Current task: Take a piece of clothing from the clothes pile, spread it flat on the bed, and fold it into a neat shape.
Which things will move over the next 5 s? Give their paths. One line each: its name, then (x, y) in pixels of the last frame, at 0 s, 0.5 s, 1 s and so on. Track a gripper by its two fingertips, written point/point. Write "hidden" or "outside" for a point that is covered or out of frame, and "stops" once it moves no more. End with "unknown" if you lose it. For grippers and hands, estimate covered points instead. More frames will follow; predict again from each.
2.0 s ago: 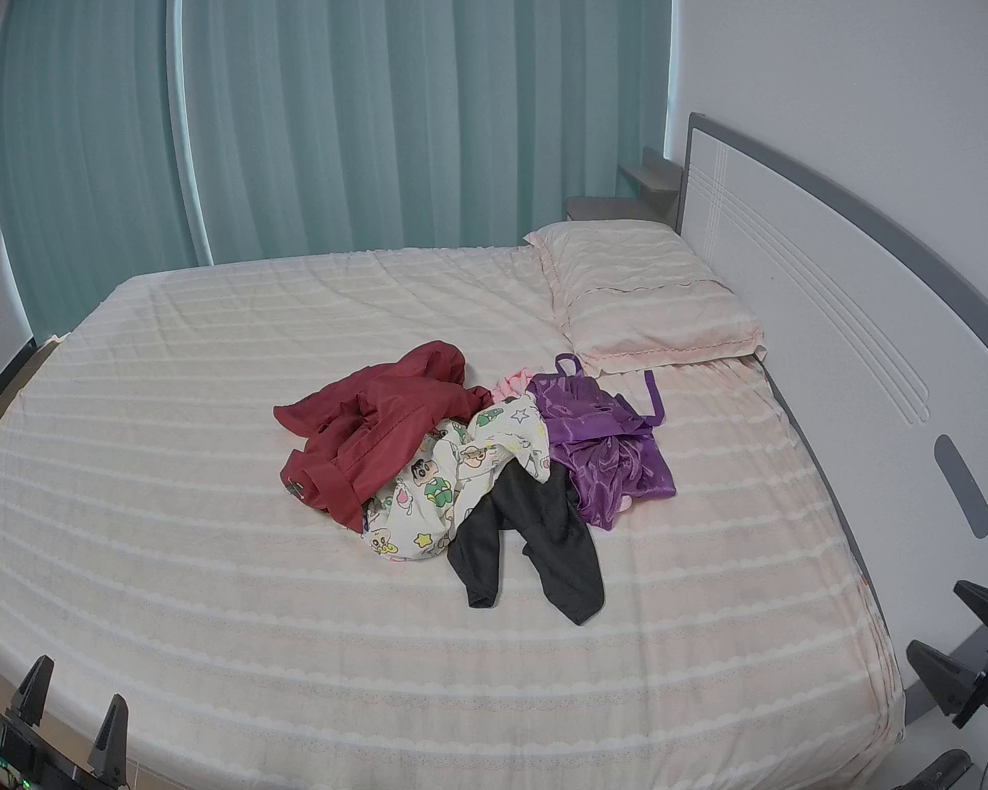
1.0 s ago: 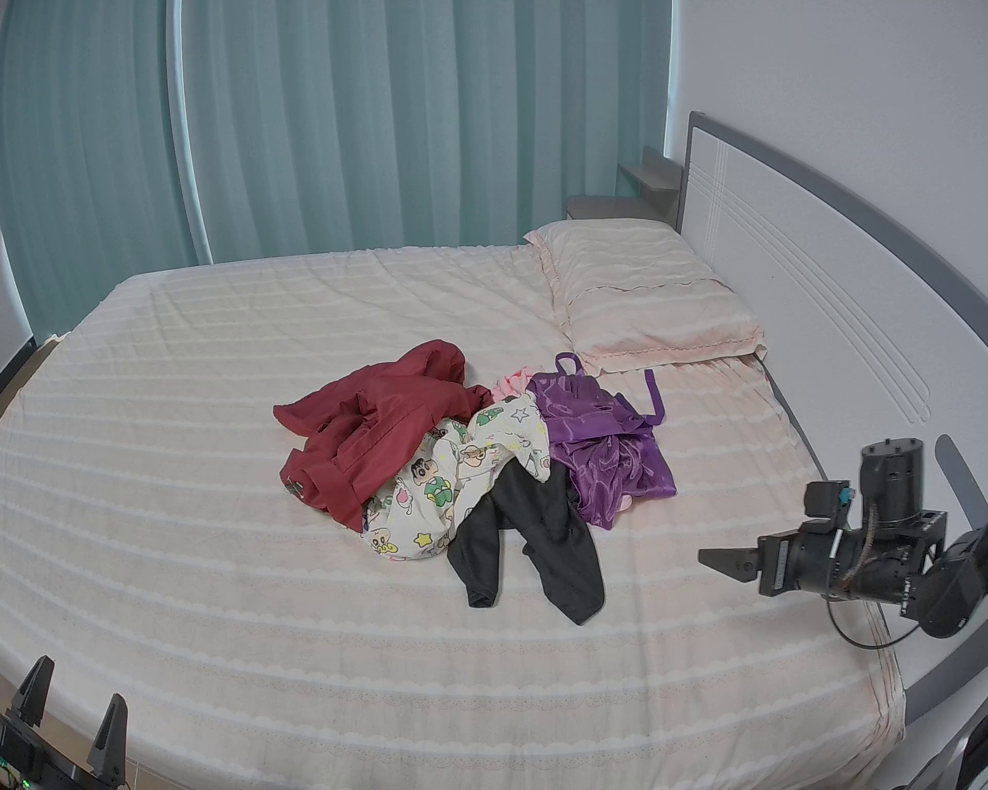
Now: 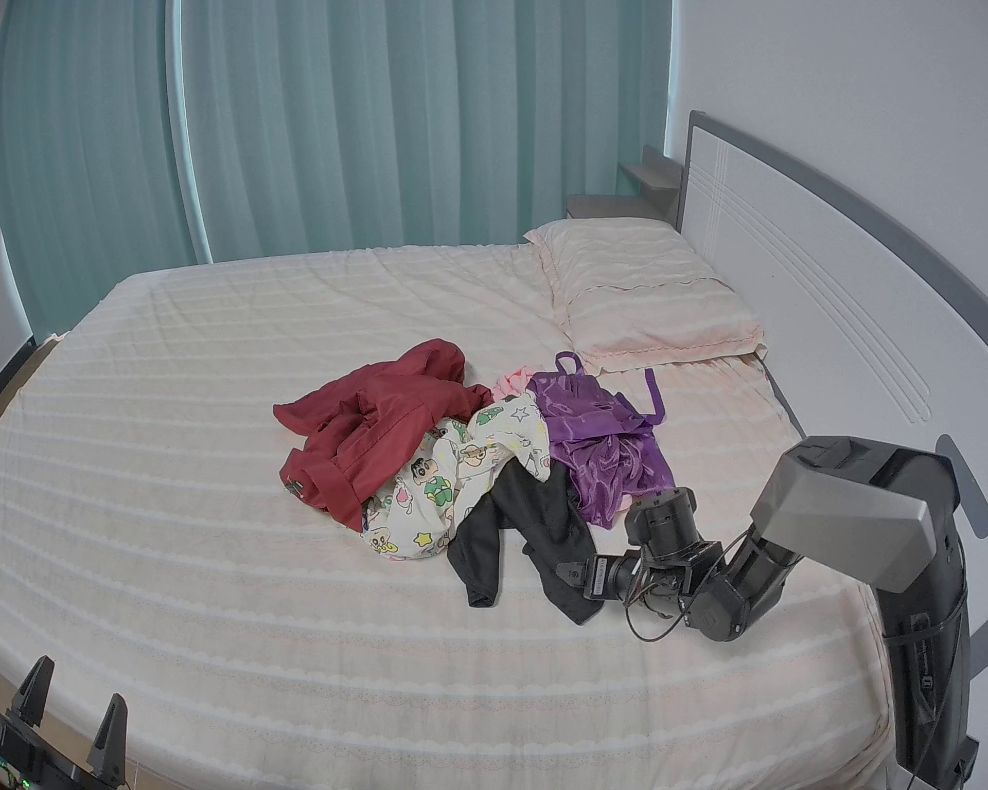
black T-shirt: (528, 525) (532, 525) (536, 526) (540, 526) (552, 536) stops
robot's left gripper: (49, 659)/(117, 695) (49, 659)/(117, 695) (49, 659)/(118, 696) (48, 657)/(121, 699) (51, 618)/(116, 682) (160, 637)/(225, 695) (260, 624)/(329, 664) (356, 603)/(433, 611) (400, 590)/(472, 591) (431, 569)/(499, 568) (462, 580)/(471, 580)
robot's right gripper: (563, 565)/(626, 569) (544, 579)/(602, 581) (558, 573)/(562, 573) (606, 586)/(610, 586) (646, 585)/(649, 586) (654, 582)/(657, 582) (653, 579)/(657, 579) (654, 576)/(658, 576) (659, 579)/(662, 579) (657, 583)/(660, 584) (650, 589)/(654, 589)

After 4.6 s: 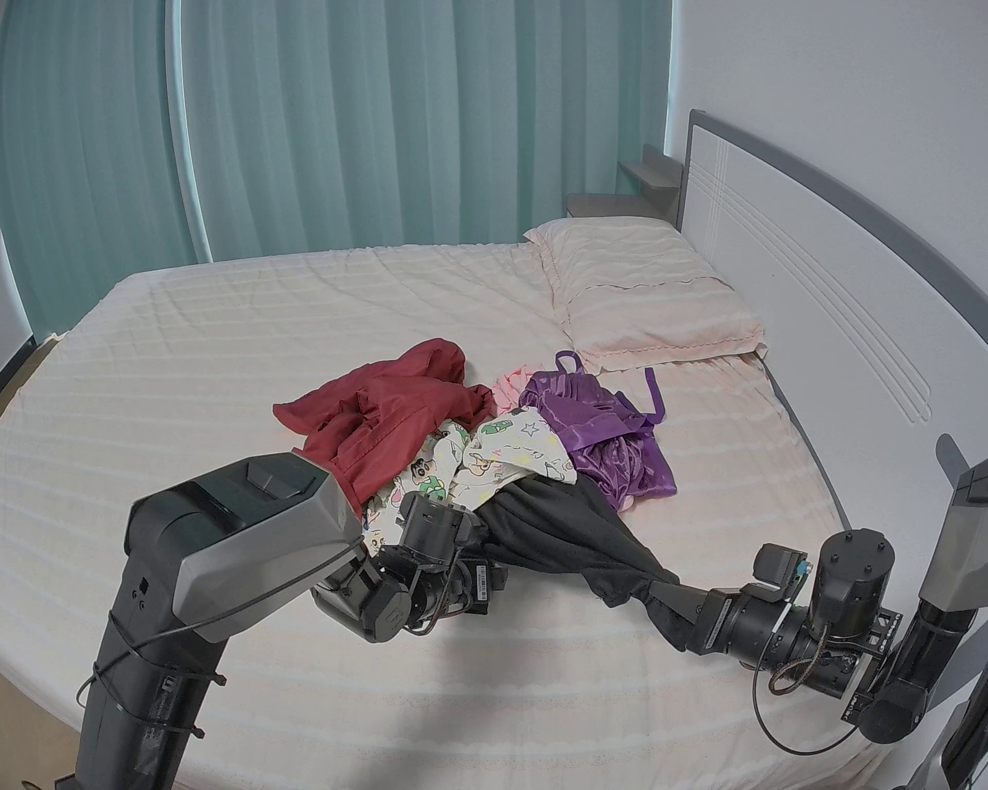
black T-shirt: (556, 538) (554, 544) (547, 551) (523, 571) (513, 615) (510, 633) (512, 624) (516, 610) (520, 608) (525, 606) (529, 609)
robot's left gripper: (433, 570)/(501, 570) (461, 588)/(466, 588) (435, 581)/(441, 581) (384, 491)/(390, 489) (345, 538)/(351, 536) (365, 578)/(371, 577) (366, 595)/(372, 594) (354, 588)/(360, 587) (345, 575)/(350, 574) stops
robot's right gripper: (656, 584)/(659, 584) (649, 589)/(652, 589) (647, 585)/(651, 585) (691, 483)/(693, 483) (687, 528)/(690, 527) (664, 586)/(667, 585) (670, 587)/(673, 586) (674, 583)/(677, 582) (677, 574)/(680, 573) (683, 566)/(686, 565) (692, 557)/(695, 555)

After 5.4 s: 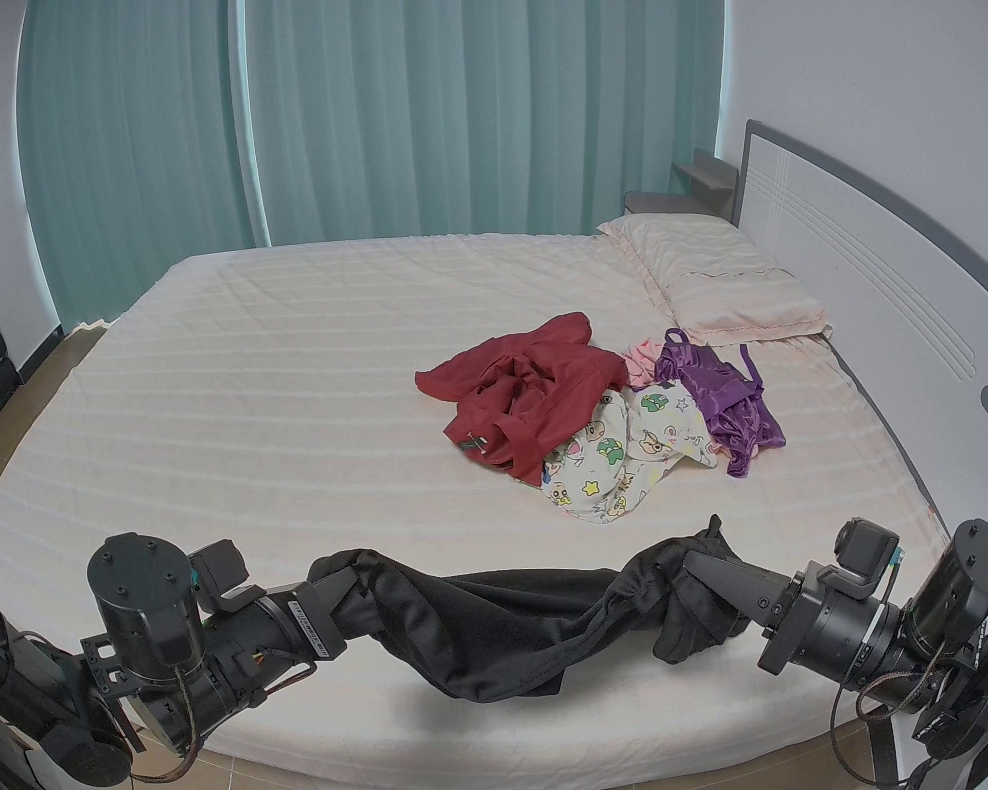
black T-shirt: (531, 616) (536, 622) (538, 626) (539, 633) (543, 631) (551, 613) (587, 549) (559, 503) (545, 522) (534, 543) (530, 577)
robot's left gripper: (344, 574)/(349, 572) (342, 573)/(348, 572) (343, 575)/(348, 574) (341, 577)/(347, 576) (345, 588)/(350, 587) (310, 584)/(315, 584) (220, 511)/(224, 509) (235, 435)/(239, 431) (278, 427)/(283, 423) (322, 455)/(326, 451) (349, 481)/(353, 478)
robot's right gripper: (693, 556)/(695, 555) (693, 558)/(695, 557) (690, 565)/(692, 563) (690, 566)/(693, 565) (707, 556)/(709, 555) (803, 518)/(803, 515) (920, 244)/(916, 247) (768, 163)/(770, 167) (707, 204)/(710, 207) (662, 286)/(665, 289) (639, 350)/(644, 354)

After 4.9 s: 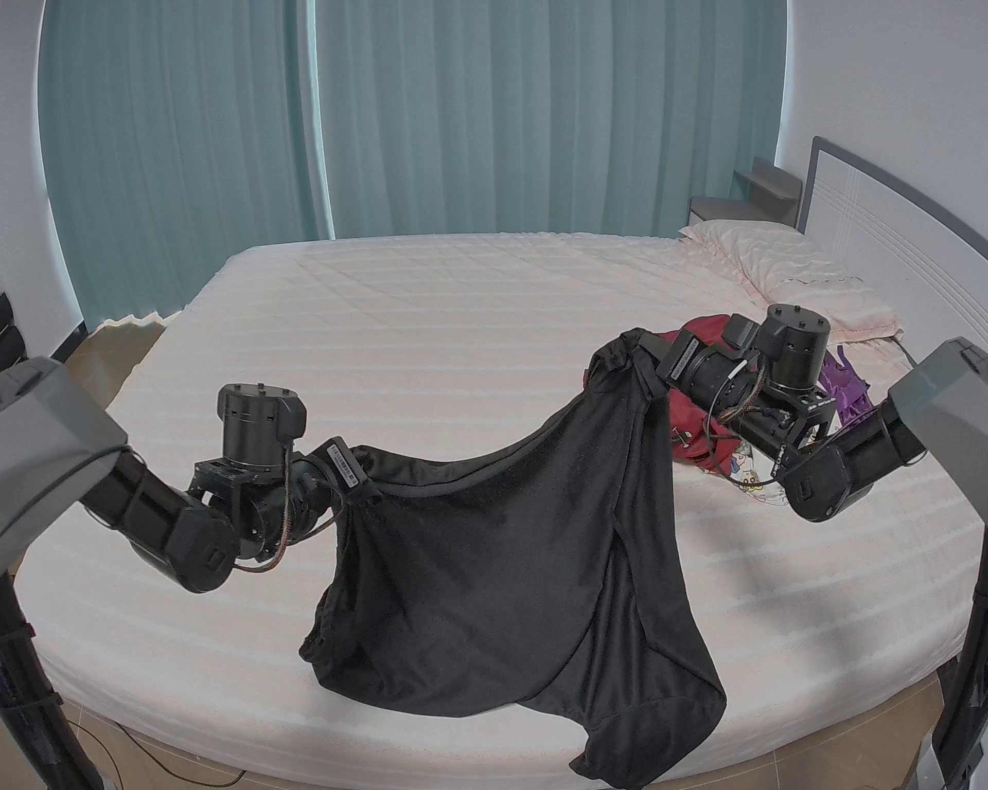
black T-shirt: (531, 569) (525, 606) (522, 609) (522, 612) (522, 625) (522, 638) (530, 633) (538, 628) (543, 627) (549, 627) (552, 631)
robot's left gripper: (344, 471)/(348, 468) (313, 515)/(367, 478) (266, 519)/(317, 479) (246, 577)/(299, 537) (257, 623)/(305, 581) (266, 639)/(316, 599) (267, 642)/(317, 602) (268, 645)/(319, 605) (278, 665)/(332, 630) (293, 687)/(353, 665) (311, 701)/(315, 700)
robot's right gripper: (646, 340)/(649, 342) (606, 389)/(659, 410) (654, 445)/(707, 462) (669, 542)/(725, 550) (621, 594)/(684, 579) (616, 600)/(677, 572) (636, 594)/(696, 567) (691, 563)/(750, 545) (696, 582)/(751, 567) (699, 627)/(753, 608) (719, 643)/(737, 635)

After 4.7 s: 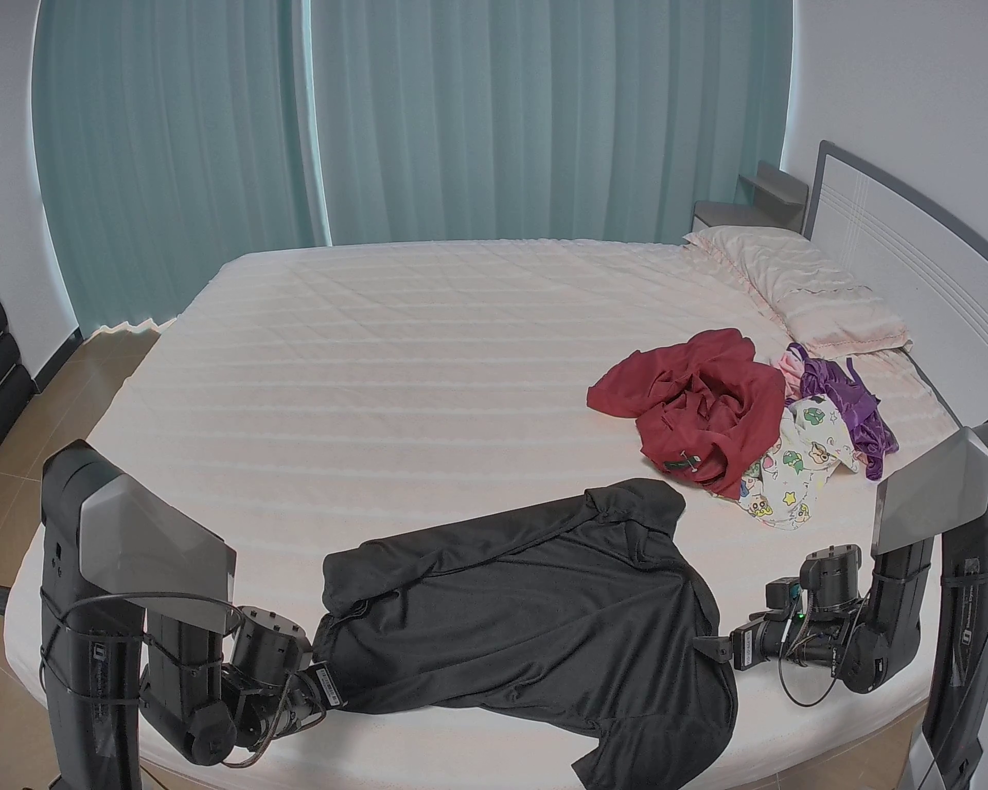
black T-shirt: (551, 626) (553, 634) (556, 642) (556, 643) (556, 643) (556, 643) (556, 643) (556, 643) (556, 643) (550, 636) (523, 614)
robot's left gripper: (311, 682)/(334, 676) (304, 709)/(308, 709) (289, 739)/(293, 739) (265, 743)/(337, 742) (265, 697)/(326, 676) (266, 685)/(319, 657) (267, 675)/(319, 645) (282, 582)/(334, 548) (321, 575)/(376, 555) (334, 538)/(338, 536) (285, 486)/(288, 484)
robot's right gripper: (697, 637)/(752, 616) (734, 642)/(737, 641) (780, 641)/(784, 640) (752, 615)/(805, 598) (681, 564)/(739, 553) (644, 560)/(667, 556) (665, 542)/(668, 542) (694, 526)/(697, 526) (703, 523)/(706, 523) (706, 497)/(709, 497) (713, 479)/(717, 479)

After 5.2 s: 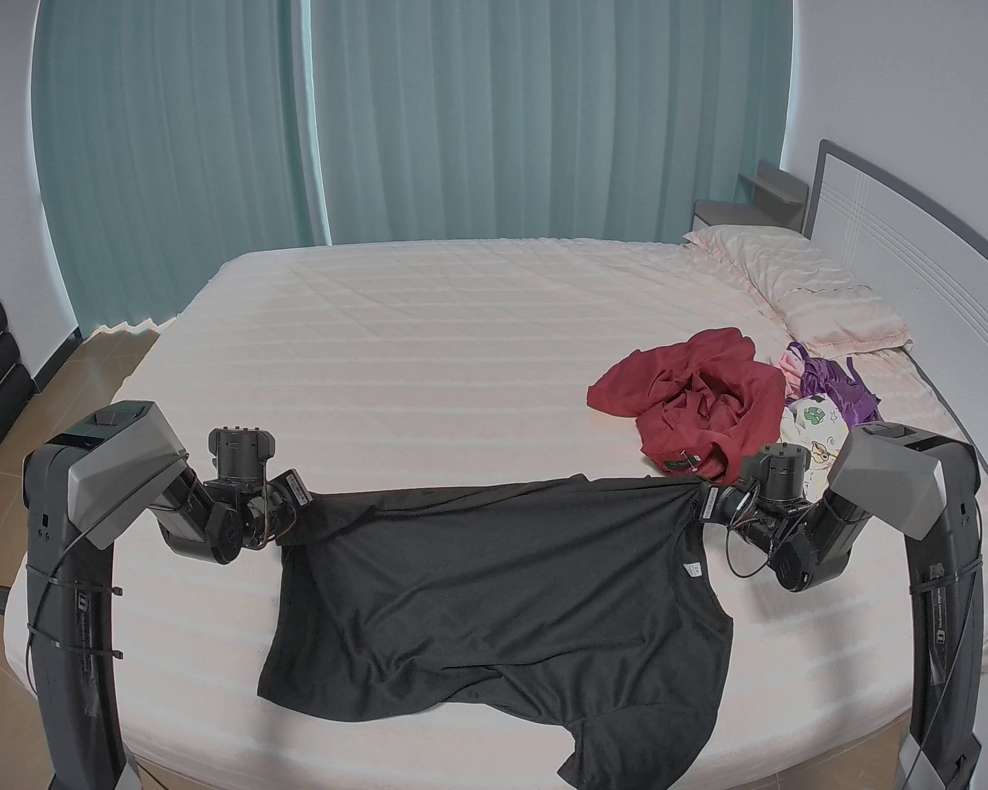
black T-shirt: (513, 608) (512, 606) (511, 605) (512, 598) (514, 574) (515, 565) (513, 565) (513, 566) (526, 594) stops
robot's left gripper: (285, 496)/(288, 494) (260, 527)/(310, 499) (245, 582)/(297, 551) (257, 661)/(309, 627) (258, 654)/(311, 620) (290, 639)/(311, 626) (281, 657)/(284, 655) (271, 670)/(274, 668) (257, 693)/(261, 692) (250, 714)/(267, 711) (233, 698)/(295, 682)
robot's right gripper: (709, 484)/(712, 485) (687, 504)/(738, 512) (705, 527)/(754, 543) (716, 582)/(761, 604) (701, 609)/(747, 631) (677, 633)/(727, 650) (657, 642)/(705, 652) (701, 648)/(704, 648) (742, 653)/(745, 653) (740, 677)/(748, 676) (726, 651)/(779, 646)

